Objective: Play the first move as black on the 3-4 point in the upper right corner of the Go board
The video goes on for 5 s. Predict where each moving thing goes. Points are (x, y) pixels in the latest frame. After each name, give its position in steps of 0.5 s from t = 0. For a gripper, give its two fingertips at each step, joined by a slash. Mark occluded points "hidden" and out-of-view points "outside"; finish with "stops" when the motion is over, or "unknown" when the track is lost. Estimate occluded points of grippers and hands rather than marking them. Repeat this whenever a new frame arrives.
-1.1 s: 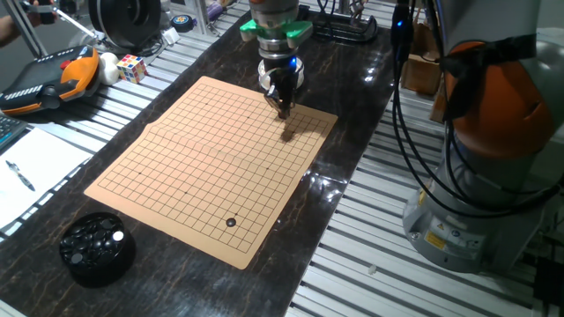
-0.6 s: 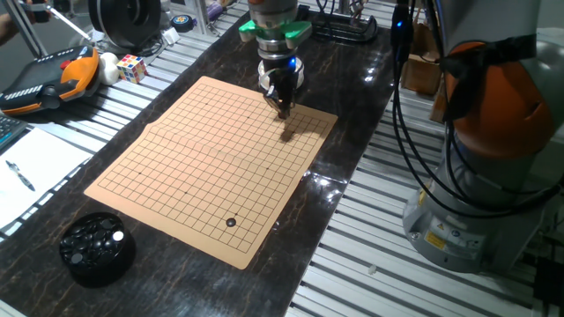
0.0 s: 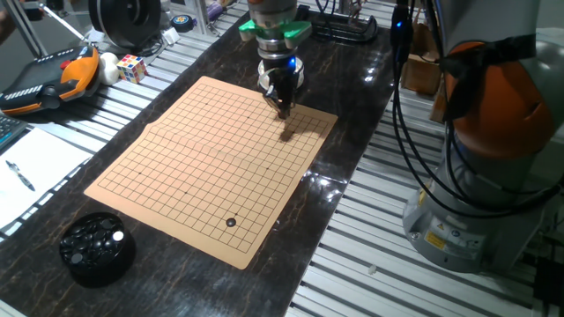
black Go stone: (285, 115) (290, 119) (293, 122) (295, 124) stops
gripper: (283, 117)/(284, 117) (289, 122)/(290, 121) (291, 125)/(292, 124) (293, 127)/(294, 126) stops

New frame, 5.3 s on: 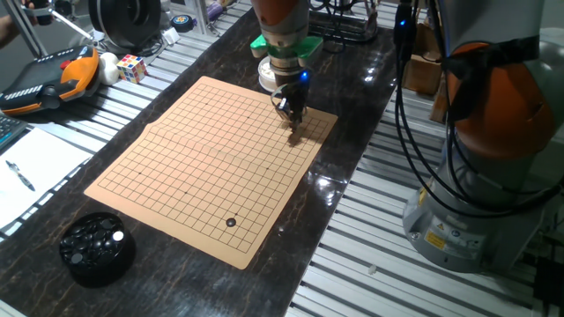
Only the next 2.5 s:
gripper: (293, 127)/(297, 123) (294, 126)/(297, 122) (294, 126)/(297, 122) (292, 121)/(294, 118) (288, 107)/(288, 107) (284, 89)/(284, 89)

